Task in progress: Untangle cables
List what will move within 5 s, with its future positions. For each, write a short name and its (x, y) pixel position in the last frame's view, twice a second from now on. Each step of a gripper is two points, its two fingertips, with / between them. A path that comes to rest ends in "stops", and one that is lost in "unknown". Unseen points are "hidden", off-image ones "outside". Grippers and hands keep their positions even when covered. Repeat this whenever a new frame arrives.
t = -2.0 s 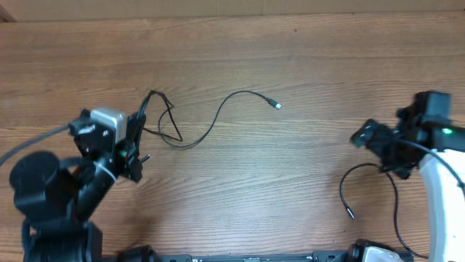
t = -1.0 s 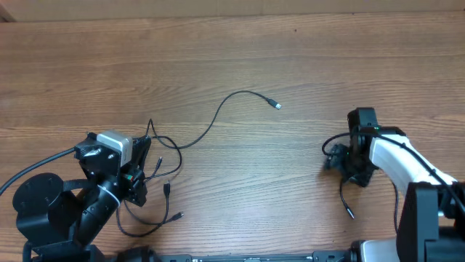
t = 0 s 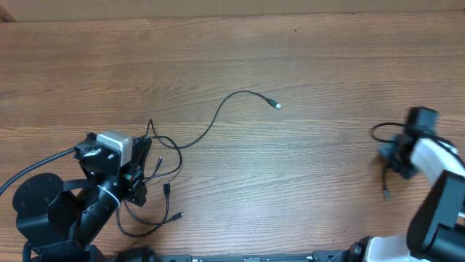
black cable with silver tip: (425, 186) (443, 180) (443, 176) (445, 177) (448, 181) stops
robot's left gripper: (147, 139)/(149, 140) (144, 132)/(146, 133) (143, 130)/(145, 131) (140, 124)/(142, 125) (136, 117)/(137, 117) (126, 104)/(129, 106) (122, 103)/(132, 107) (123, 105)/(137, 111) (109, 103)/(132, 109) stops
robot's right gripper: (398, 165)/(398, 165) (460, 194)/(460, 194) (446, 163)/(446, 163) (432, 126)/(449, 155) outside outside outside outside outside (452, 177)/(450, 212) (462, 180)/outside

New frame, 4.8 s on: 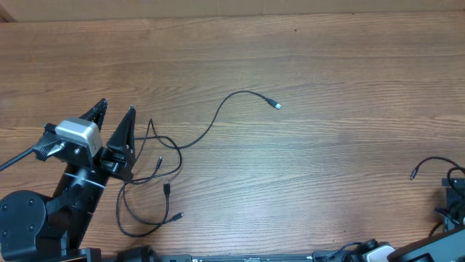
black cable with silver tip: (449, 182) (449, 182) (449, 182) (449, 182) (449, 182) (449, 182) (448, 180) (442, 158) (433, 122) (432, 113) (432, 113)
robot's left gripper: (108, 103)/(132, 109) (108, 103)/(131, 109) (107, 101)/(129, 107) (107, 100)/(127, 105) (106, 98)/(125, 103) (100, 95)/(125, 101) (93, 93)/(132, 103) stops
robot's right gripper: (450, 185)/(452, 222) outside outside outside outside outside outside outside (464, 59)/outside outside outside

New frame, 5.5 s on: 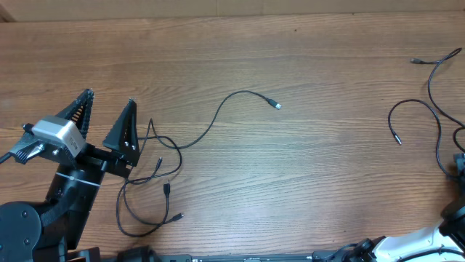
black cable with silver tip: (432, 113) (432, 111) (417, 106) (403, 104) (403, 104) (403, 104) (403, 104) (403, 104) (403, 101) (404, 95) (407, 77)
robot's right gripper: outside outside (378, 69)/(400, 91) (411, 63)/(438, 86) (432, 85)/outside (403, 141)/(430, 168) (414, 149)/(431, 181) (403, 158)/(423, 189) (411, 172)/(414, 176) (416, 160)/(416, 160) (432, 124)/(432, 124)

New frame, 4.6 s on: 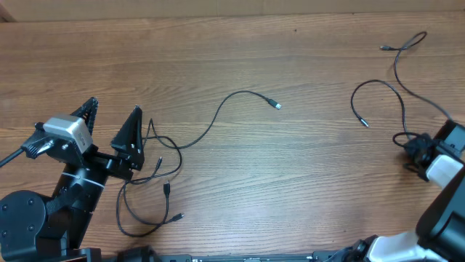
black cable with silver tip: (405, 93) (407, 73) (407, 67) stops
black USB cable: (186, 143) (186, 143) (186, 143) (186, 143) (186, 143) (186, 143) (186, 143) (186, 143) (206, 129) (256, 94) (307, 59)
black cable with black plugs: (145, 181) (145, 181) (145, 181) (145, 181) (145, 181) (145, 181) (145, 181) (145, 181) (168, 166) (228, 129) (287, 91)
robot's left gripper: (98, 101)/(137, 109) (91, 101)/(129, 106) (87, 101)/(125, 105) (76, 104)/(105, 106) outside/(48, 201) outside outside outside outside outside outside
robot's right gripper: (419, 153)/(419, 153) (435, 116)/(435, 116) (416, 90)/(435, 108) (343, 71)/(371, 84) (217, 130)/(244, 115) (175, 156)/(206, 149) (157, 162)/(187, 175) (163, 167)/(192, 185) (165, 173)/(166, 173) (210, 137)/(210, 137) (342, 19)/(342, 19)

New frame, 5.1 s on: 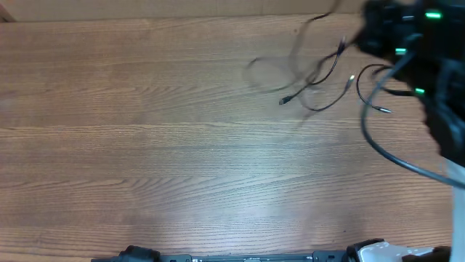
black USB cable: (317, 52) (414, 76) (331, 51) (277, 59) (370, 80) (442, 104) (450, 127) (458, 151) (462, 170) (463, 179) (462, 183)
black cable with black plugs: (299, 84) (356, 98) (330, 92) (292, 120) (332, 112) (368, 109) (380, 122) (392, 135) (397, 140) stops
robot's left gripper: outside (16, 228)/(87, 233) (18, 223)/(89, 228) (19, 223)/(90, 228) (17, 223)/(89, 228) (14, 223)/(86, 228) (16, 223)/(87, 228) (16, 223)/(87, 228) outside/(74, 230) outside/(58, 229) outside/(50, 230)
robot's right gripper: (376, 9)/(376, 9) outside outside outside outside outside outside outside outside outside outside

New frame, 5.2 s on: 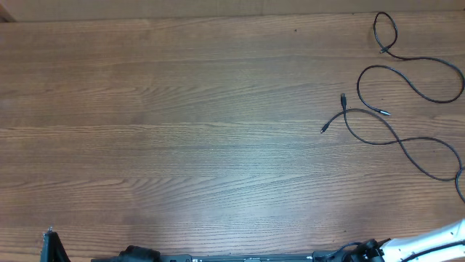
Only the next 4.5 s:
robot's left gripper: outside/(50, 230) outside/(59, 227) outside/(59, 228) outside/(44, 234) outside/(39, 237) outside/(40, 236) outside/(49, 233) outside/(55, 230) stops
robot's right gripper: outside (437, 70)/outside outside (400, 141)/(412, 174) (397, 123)/(408, 153) (385, 138)/(392, 151) (373, 145)/(373, 145) (322, 141)/(329, 147) (401, 101)/(432, 125) (414, 124)/(439, 151)

